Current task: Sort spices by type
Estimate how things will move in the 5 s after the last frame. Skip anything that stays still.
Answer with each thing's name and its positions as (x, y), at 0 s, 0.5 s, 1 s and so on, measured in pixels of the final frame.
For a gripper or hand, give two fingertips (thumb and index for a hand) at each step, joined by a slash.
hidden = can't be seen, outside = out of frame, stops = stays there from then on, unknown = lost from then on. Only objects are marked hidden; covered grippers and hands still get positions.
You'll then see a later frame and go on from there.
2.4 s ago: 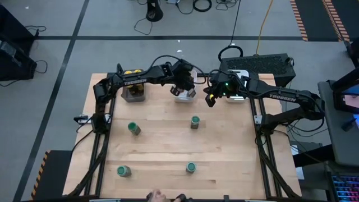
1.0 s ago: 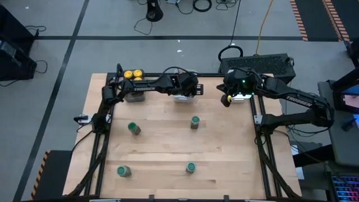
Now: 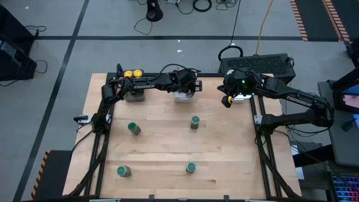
human hand: outside outside outside outside outside outside outside (181, 190)/(155, 192) (182, 186)/(157, 185) (180, 185)/(156, 183) (179, 185)/(156, 182)
robot's left gripper: (191, 87)/(195, 87) (191, 89)/(194, 89) (187, 93)/(187, 93) (183, 89)/(183, 89) (176, 84)/(176, 84) (176, 81)/(176, 82) (177, 82)/(177, 86) (192, 69)/(192, 74) (194, 75)/(193, 79) (192, 74)/(191, 78) (190, 76)/(190, 80)

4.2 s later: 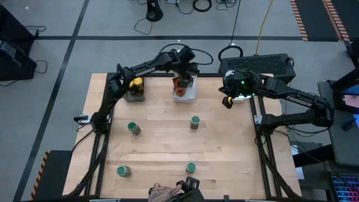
human hand: (181, 185)/(156, 184) (179, 185)/(156, 182) (179, 185)/(157, 181) (183, 187)/(162, 181) (174, 198)/(160, 192) outside outside outside outside outside outside
robot's left gripper: (192, 73)/(191, 77) (191, 76)/(190, 79) (189, 76)/(189, 77) (194, 72)/(194, 72) (194, 75)/(194, 75) (190, 85)/(190, 85) (191, 89)/(191, 89) (173, 110)/(173, 110) (171, 116)/(171, 116) (175, 93)/(175, 93) (180, 87)/(180, 87)

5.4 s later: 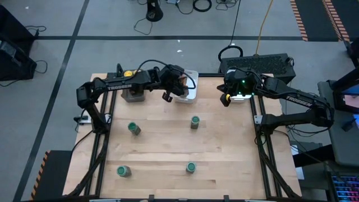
robot's left gripper: (183, 84)/(183, 84) (180, 80)/(180, 80) (184, 88)/(184, 88) (181, 89)/(181, 89) (181, 89)/(181, 91) (182, 86)/(181, 89) (179, 81)/(178, 88) (176, 62)/(180, 65) (177, 66)/(182, 67) (177, 70)/(183, 72) (178, 72)/(183, 74)

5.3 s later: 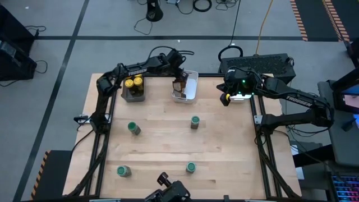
human hand: outside (168, 192)/(155, 193) (166, 189)/(153, 192) (164, 187)/(152, 191) (162, 189)/(151, 193) (159, 195)/(151, 196) outside outside outside outside outside
robot's left gripper: (180, 72)/(181, 73) (186, 74)/(186, 74) (185, 74)/(185, 74) (182, 71)/(183, 73) (181, 66)/(182, 70) (180, 63)/(181, 66) (167, 59)/(168, 63) (161, 68)/(162, 72) (155, 69)/(157, 72) stops
robot's right gripper: (217, 87)/(217, 87) (217, 87)/(217, 87) (217, 87)/(217, 87) (217, 87)/(217, 87) (217, 85)/(217, 85) (210, 84)/(210, 84) (206, 82)/(206, 82) (202, 83)/(202, 83) (198, 81)/(198, 81) (196, 79)/(196, 79) (195, 78)/(195, 78)

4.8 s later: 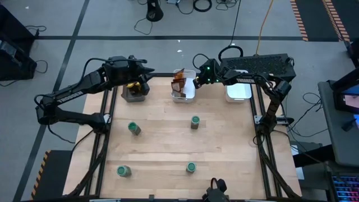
robot's left gripper: (155, 69)/(156, 73) (154, 70)/(156, 74) (154, 73)/(155, 77) (145, 110)/(146, 114) (144, 111)/(145, 115) (153, 111)/(153, 115) (158, 121)/(157, 124) (150, 123)/(149, 126) (149, 118)/(148, 122) stops
robot's right gripper: (196, 79)/(196, 79) (195, 77)/(195, 77) (198, 73)/(198, 73) (198, 88)/(198, 88) (196, 108)/(195, 104) (193, 119)/(192, 111) (188, 121)/(189, 113) (181, 126)/(182, 118) (190, 128)/(190, 120) (192, 130)/(193, 116) (194, 126)/(195, 113)

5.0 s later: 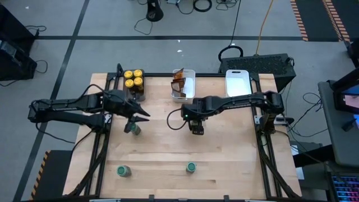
green-lidded spice jar: (195, 122) (195, 122) (195, 122) (195, 122) (198, 116) (211, 100) (223, 85) (231, 77) (237, 75) stops
robot's left gripper: (150, 116)/(149, 120) (151, 116)/(150, 120) (150, 116)/(150, 120) (150, 115)/(149, 120) (151, 113)/(151, 117) (152, 111)/(151, 115) (152, 108)/(152, 112) (152, 107)/(152, 111) stops
robot's right gripper: (194, 126)/(195, 113) (194, 124)/(195, 113) (194, 122)/(195, 114) (194, 122)/(195, 116) (199, 118)/(200, 111) (207, 100)/(211, 94) (223, 84)/(229, 80) (232, 71)/(239, 69) (238, 69)/(245, 68) stops

